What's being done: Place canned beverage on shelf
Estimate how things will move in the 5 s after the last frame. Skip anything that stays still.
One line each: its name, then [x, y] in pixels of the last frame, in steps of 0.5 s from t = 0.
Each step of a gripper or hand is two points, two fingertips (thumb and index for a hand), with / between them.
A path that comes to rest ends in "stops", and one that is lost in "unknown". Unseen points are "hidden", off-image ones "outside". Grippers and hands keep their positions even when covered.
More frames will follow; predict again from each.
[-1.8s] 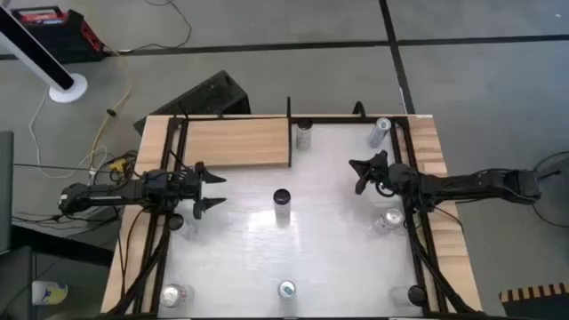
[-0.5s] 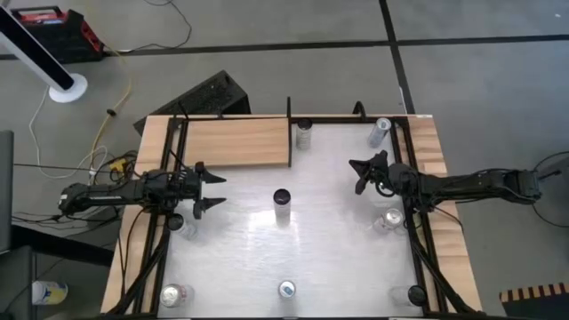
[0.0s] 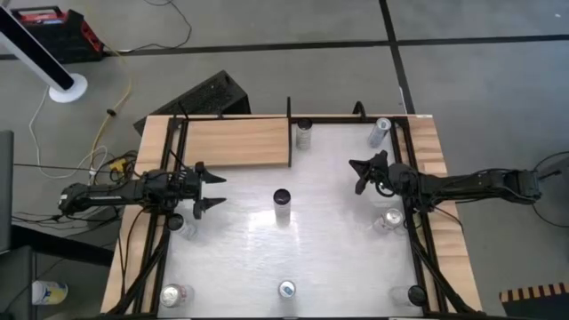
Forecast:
robot's left gripper: [227, 182]/[226, 199] [227, 182]/[226, 199] [227, 182]/[226, 199] [225, 174]/[227, 191] [216, 154]/[221, 166] [216, 155]/[219, 168] [230, 159]/[234, 176] [236, 157]/[241, 174] stops
robot's right gripper: [349, 162]/[350, 161] [349, 162]/[350, 161] [349, 162]/[350, 161] [343, 159]/[344, 158] [340, 159]/[340, 157] [338, 160]/[339, 157] [305, 167]/[306, 160] [283, 200]/[281, 181] [282, 212]/[278, 190] stops

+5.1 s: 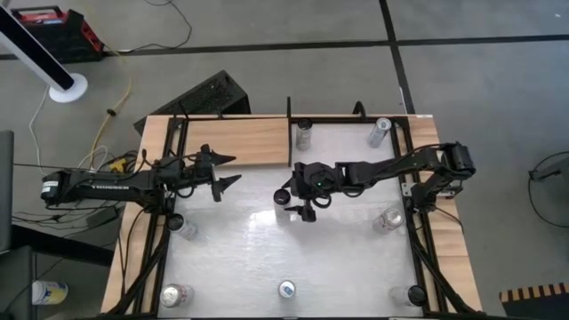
silver can with black lid: [282, 205] [282, 205] [279, 201] [268, 178] [272, 133] [266, 113] [270, 111] stops
robot's right gripper: [284, 209]/[282, 188] [283, 209]/[281, 188] [281, 206]/[279, 189] [269, 181]/[268, 163] [275, 134]/[275, 117] [263, 105]/[265, 92] [269, 108]/[272, 97] stops

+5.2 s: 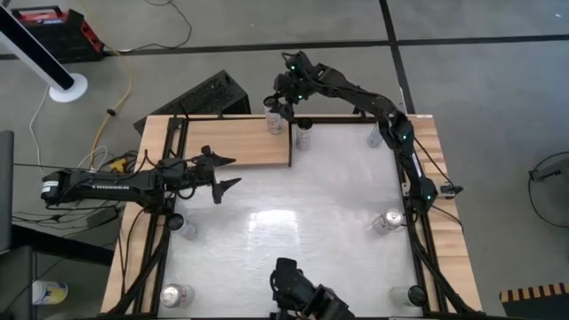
human hand: outside outside [298, 310]/[303, 284] [297, 309]/[302, 282] [296, 307]/[300, 279] [299, 308]/[305, 282] [299, 308]/[305, 281] [295, 302]/[298, 273] [298, 307]/[303, 281] [300, 312]/[307, 289] [302, 317]/[312, 298]
robot's right gripper: [270, 112]/[272, 99] [269, 115]/[271, 100] [271, 115]/[274, 99] [271, 117]/[272, 104] [273, 119]/[272, 105] [274, 118]/[274, 104] [274, 119]/[274, 103] [274, 112]/[273, 95] [287, 124]/[285, 111] [284, 113]/[284, 113] [282, 115]/[282, 114]

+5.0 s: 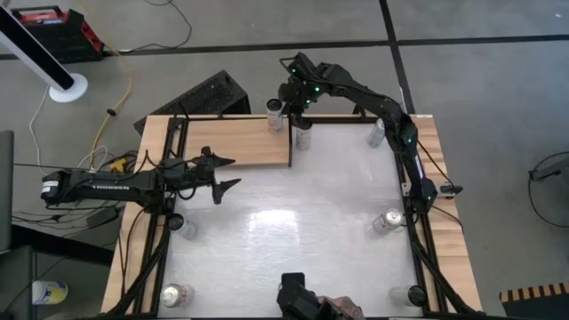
robot's right gripper: [282, 115]/[282, 114] [283, 112]/[283, 111] [305, 121]/[305, 120] [332, 140]/[332, 139] [333, 165]/[333, 164] [345, 187]/[345, 186] [356, 214]/[356, 213] [328, 145]/[328, 143] [311, 119]/[313, 112] [307, 128]/[310, 113] [305, 128]/[308, 112]

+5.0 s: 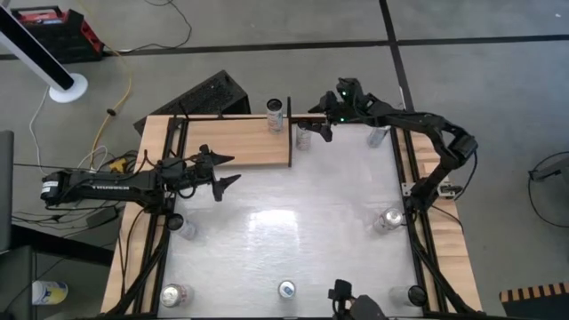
silver can with black lid: [304, 134] [304, 134] [304, 134] [304, 134] [305, 133] [310, 122] [300, 110] [270, 116] [247, 129] [251, 139] [252, 140]
robot's right gripper: [305, 128]/[308, 112] [302, 130]/[306, 114] [302, 131]/[306, 115] [300, 135]/[304, 119] [301, 132]/[305, 119] [306, 123]/[310, 110] [307, 108]/[312, 90] [269, 122]/[271, 103] [245, 132]/[246, 117] [248, 140]/[249, 126] [249, 141]/[250, 126]

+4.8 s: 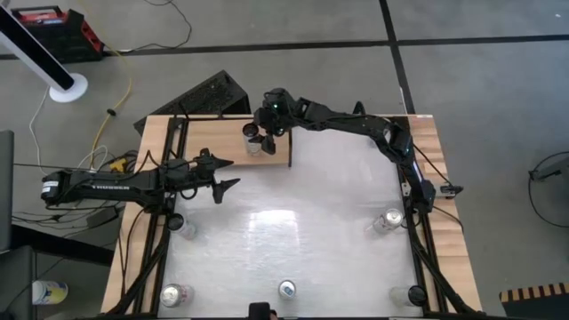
silver can with black lid: [252, 140] [252, 140] [252, 140] [252, 140] [251, 138] [250, 134] [250, 132] [250, 130] [251, 126] [251, 120] [250, 118]
robot's left gripper: [234, 163]/[240, 178] [234, 162]/[240, 178] [238, 158]/[245, 174] [254, 154]/[261, 168] [256, 153]/[256, 154] [252, 146]/[252, 146] [249, 140]/[249, 140] [250, 137]/[250, 137] [254, 132]/[254, 132] [258, 129]/[258, 129] [254, 127]/[254, 127]
robot's right gripper: [249, 141]/[250, 127] [250, 142]/[251, 123] [278, 136]/[278, 114] [320, 149]/[318, 127] [331, 161]/[330, 138] [330, 159]/[330, 136] [329, 158]/[329, 135] stops

